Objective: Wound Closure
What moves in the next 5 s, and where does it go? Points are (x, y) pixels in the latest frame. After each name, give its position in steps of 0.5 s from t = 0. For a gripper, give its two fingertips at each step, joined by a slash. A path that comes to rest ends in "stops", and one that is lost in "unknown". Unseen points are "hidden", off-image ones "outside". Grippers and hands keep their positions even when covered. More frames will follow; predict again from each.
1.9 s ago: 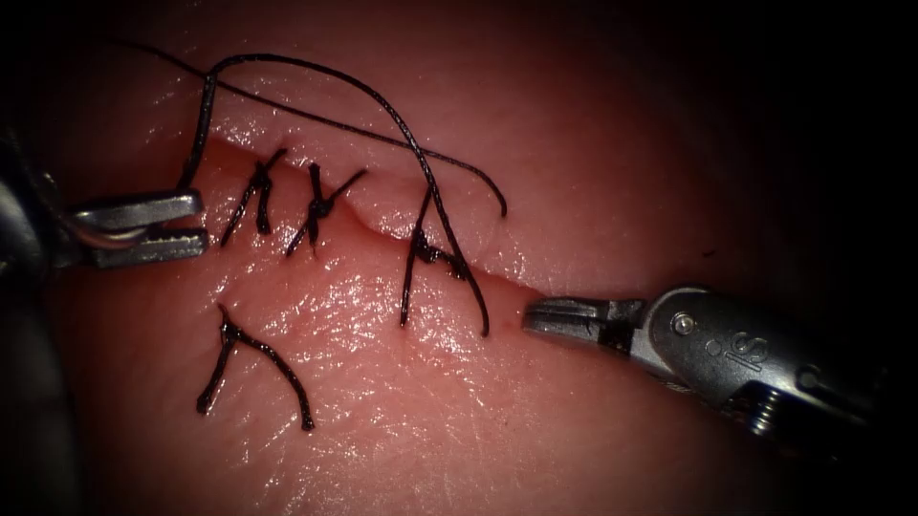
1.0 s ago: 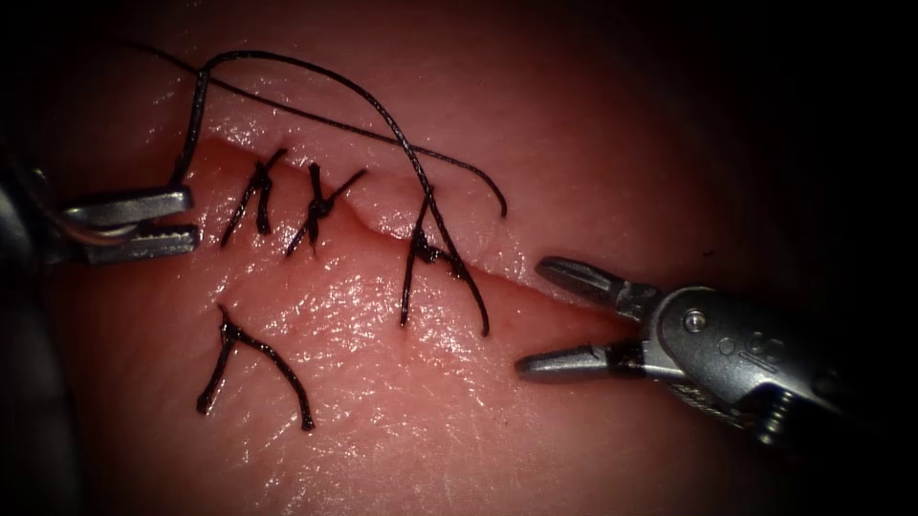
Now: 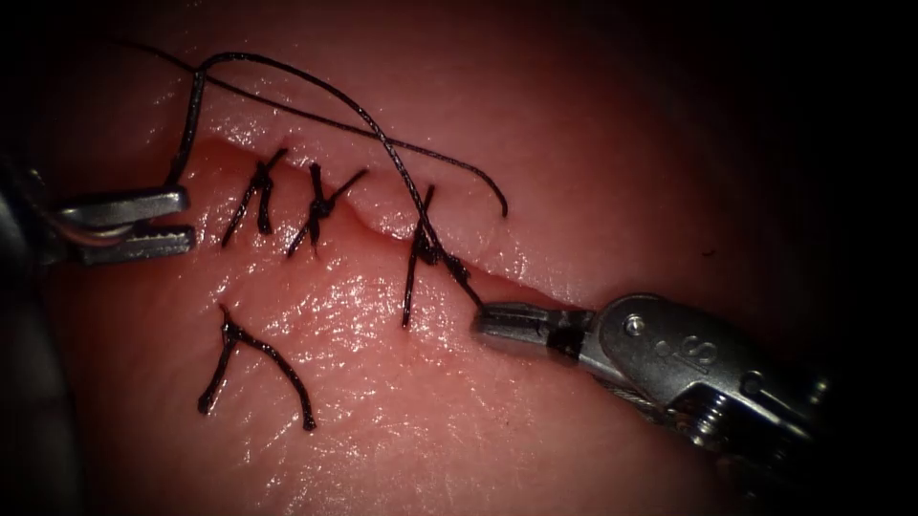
black suture thread: (359, 143) (353, 230) (323, 301) (294, 315) (308, 272) (326, 241) (350, 199) (372, 165) (357, 206) (332, 269) (328, 294)
curved suture needle: (186, 142) (176, 163) (118, 218) (62, 193) hidden hidden hidden hidden hidden (99, 191) hidden
left gripper: (186, 198)/(194, 238) (173, 226)/(180, 267) (97, 298)/(106, 338) (37, 272)/(46, 310) outside outside outside outside outside (89, 248)/(97, 282) outside
right gripper: (476, 314)/(472, 330) (419, 402)/(416, 419) (346, 510)/(343, 514) outside (397, 450)/(394, 514) (463, 357)/(454, 450) (485, 307)/(475, 381) (463, 321)/(459, 339) outside outside outside

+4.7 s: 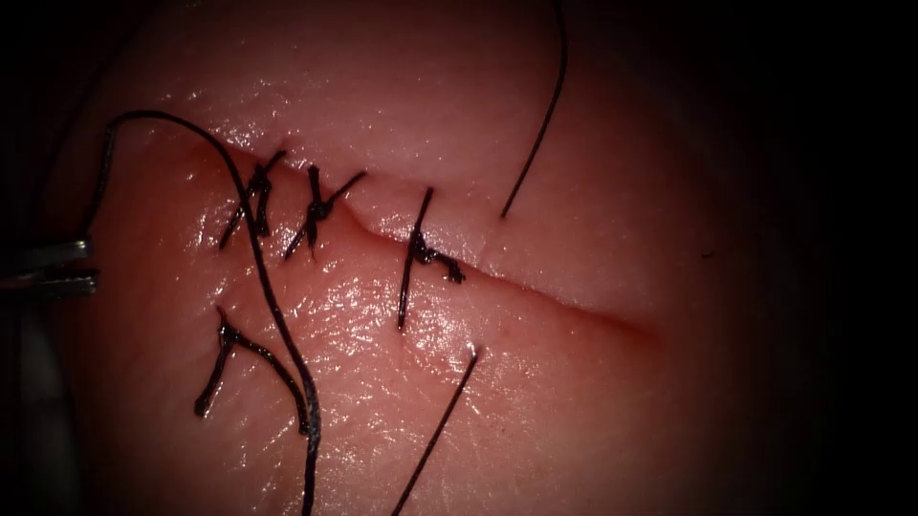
black suture thread: (323, 294) (331, 294) (339, 294) (349, 292) (361, 287) (378, 179) (301, 251) (277, 263) (278, 265) (276, 269) (271, 274)
curved suture needle: (99, 191) hidden hidden hidden hidden hidden (66, 161) (68, 164) (71, 165) (75, 167) (79, 169)
left gripper: (89, 248)/(97, 282) outside outside outside (29, 209)/(34, 239) (34, 213)/(41, 245) (47, 219)/(56, 252) (53, 224)/(61, 256) (56, 226)/(63, 258) (59, 228)/(67, 260) (64, 231)/(72, 262)
right gripper: outside outside outside (516, 373)/(525, 485) (458, 304)/(456, 411) (459, 330)/(458, 350) outside outside outside outside outside

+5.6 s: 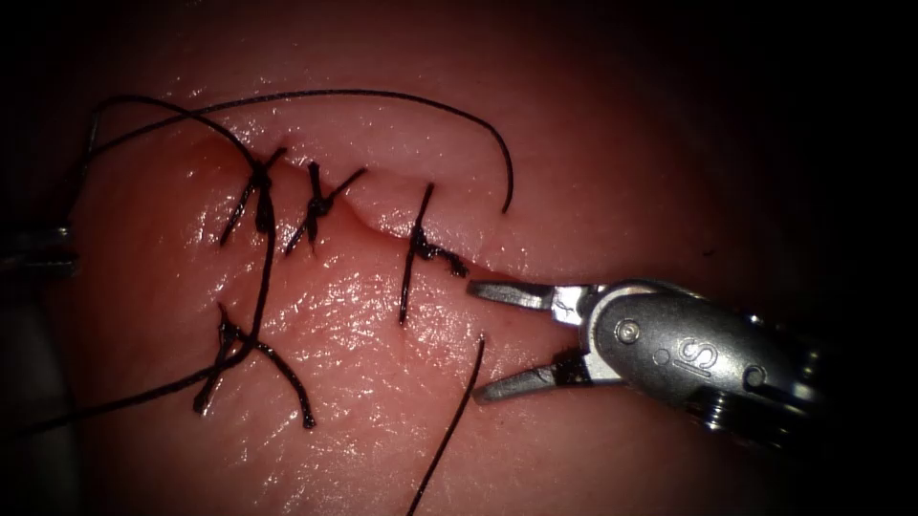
black suture thread: (265, 280) (246, 263) (245, 251) (245, 259) (241, 269) (241, 272) (241, 272) (241, 272) (236, 272) stops
right gripper: (468, 288)/(473, 396) (450, 336)/(453, 389) outside outside outside (436, 476)/(452, 514) (478, 383)/(491, 470) (492, 306)/(499, 419) (448, 321)/(451, 376) (425, 362)/(426, 381) (404, 435)/(405, 449)

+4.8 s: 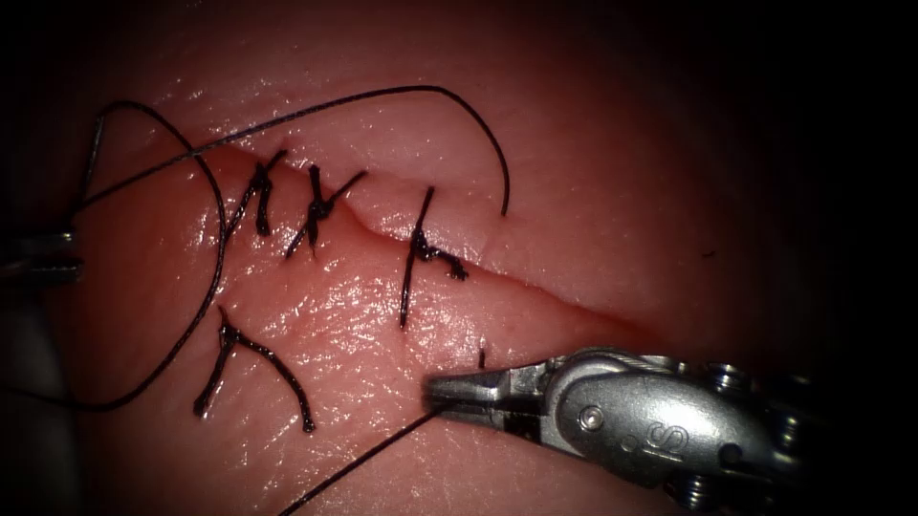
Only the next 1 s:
right gripper: (425, 387)/(426, 406) (373, 507)/(374, 514) outside

